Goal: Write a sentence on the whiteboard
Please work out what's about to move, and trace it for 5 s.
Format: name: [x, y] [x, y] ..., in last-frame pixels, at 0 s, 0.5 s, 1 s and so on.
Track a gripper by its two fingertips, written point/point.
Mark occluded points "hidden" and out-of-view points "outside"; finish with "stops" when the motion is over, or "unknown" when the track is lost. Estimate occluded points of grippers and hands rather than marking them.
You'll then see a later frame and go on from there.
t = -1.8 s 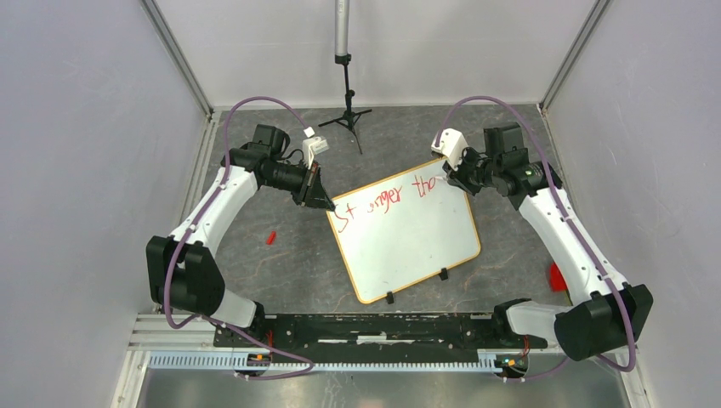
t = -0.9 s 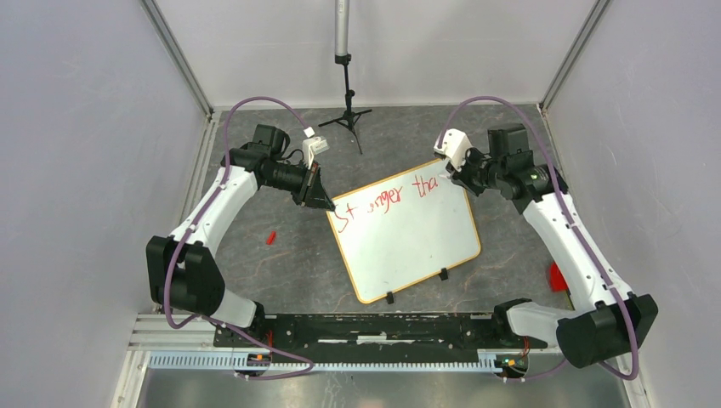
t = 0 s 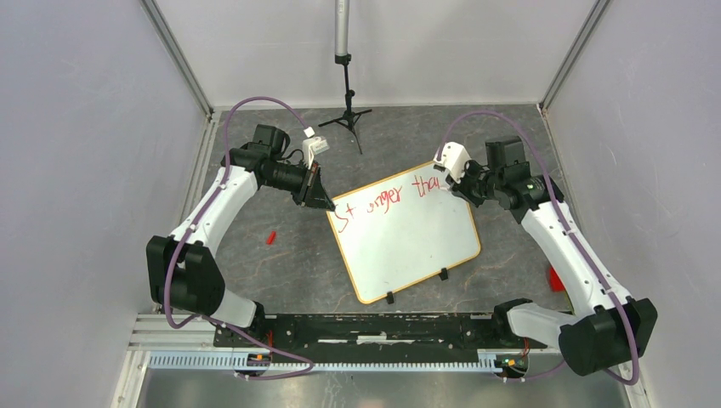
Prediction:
white marker with red tip: [456, 190] [456, 183] [457, 182] [460, 186] [460, 180] [426, 209] [397, 237] [389, 248] [384, 250] [382, 256] [385, 271]
robot's right gripper: [455, 190]/[455, 188] [453, 178]/[454, 177] [458, 176]/[459, 175] [460, 186]/[460, 185] [450, 176]/[451, 175] [413, 210]/[414, 208] [393, 235]/[393, 234] [386, 248]/[386, 246] [381, 246]/[381, 244] [382, 246]/[383, 244] [389, 268]/[389, 267]

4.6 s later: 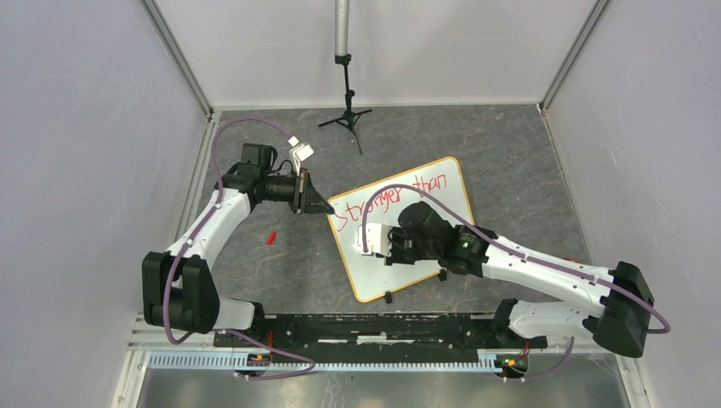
white marker with red tip: [382, 257] [386, 275] [385, 268] [388, 269] [386, 273] [392, 269] [394, 266] [393, 266] [391, 263] [389, 261] [394, 268]
robot's right gripper: [383, 248]/[383, 246] [389, 269]/[389, 267] [387, 259]/[387, 257] [390, 256]/[390, 255] [391, 267]/[391, 265] [392, 263]/[392, 261] [395, 261]/[395, 259] [396, 260]/[396, 259] [399, 255]/[399, 253] [394, 256]/[394, 255] [401, 264]/[400, 263]

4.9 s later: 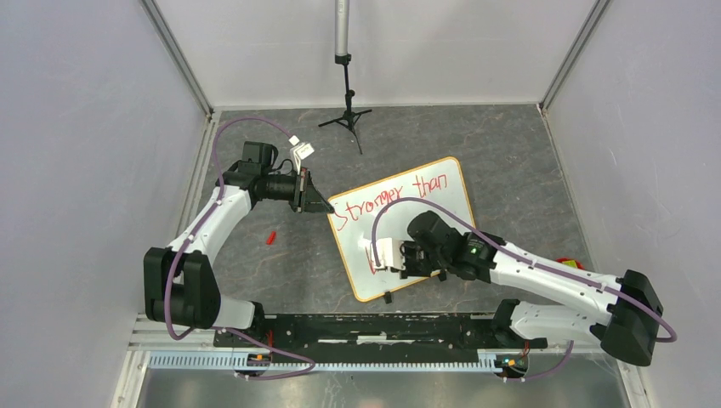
white marker with red tip: [393, 269] [401, 262] [401, 250] [400, 258] [399, 265] [398, 271] [395, 264] [399, 258] stops
robot's right gripper: [400, 264]/[400, 263] [406, 256]/[406, 254] [404, 244]/[404, 242] [401, 245]/[401, 243] [406, 257]/[406, 255] [405, 271]/[404, 269] [401, 256]/[401, 254] [406, 250]/[406, 248] stops

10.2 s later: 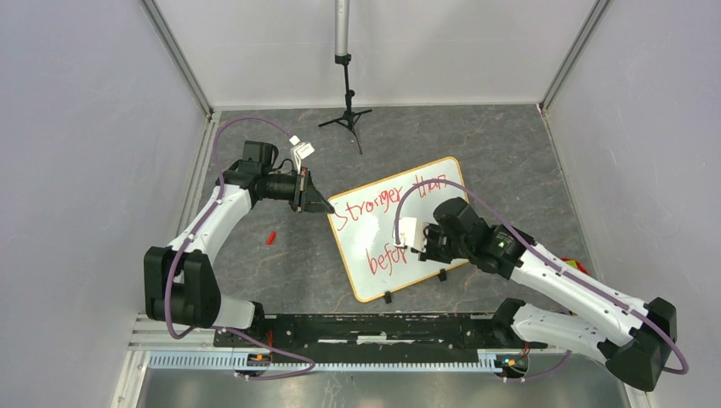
white marker with red tip: [415, 249] [413, 251] [414, 250] [413, 247] [412, 251] [410, 255] [412, 256] [416, 254] [418, 235] [421, 215] [416, 203]
robot's left gripper: [333, 209]/[334, 210] [333, 209]/[334, 210] [333, 209]/[334, 210] [333, 209]/[334, 210] [333, 209]/[334, 210] [333, 210]/[334, 210] [333, 209]/[334, 210] [333, 209]/[334, 210] [333, 209]/[333, 210] [325, 196]/[333, 200] [257, 202]/[272, 206]
robot's right gripper: [422, 247]/[422, 245] [424, 248]/[424, 246] [430, 245]/[431, 243] [429, 242]/[429, 240] [423, 245]/[423, 243] [423, 253]/[423, 251] [431, 255]/[431, 253] [434, 250]/[434, 249] [435, 250]/[436, 248] [417, 215]/[417, 213] [407, 197]/[408, 195]

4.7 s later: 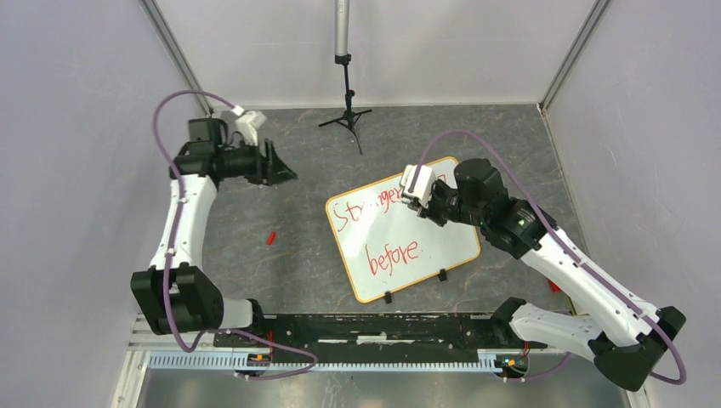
white marker with red tip: [420, 205] [412, 200] [404, 195] [400, 198] [397, 202] [390, 213] [386, 222] [383, 224] stops
red marker cap: [272, 238] hidden hidden hidden [309, 185] [328, 206] [342, 222] [346, 225] [347, 228] stops
robot's left gripper: [285, 173]/[297, 176] [256, 235]/[270, 239] [264, 235]/[274, 240] [271, 240]/[273, 242] [289, 193]/[289, 193] [328, 217]/[328, 217] [337, 224]/[337, 224] [342, 226]/[342, 226] [343, 230]/[343, 230] stops
robot's right gripper: [410, 202]/[411, 200] [400, 191]/[401, 189] [398, 192]/[399, 190] [399, 191]/[399, 189] [394, 195]/[395, 193] [389, 213]/[389, 212] [384, 219]/[384, 218] [379, 224]/[379, 223] stops

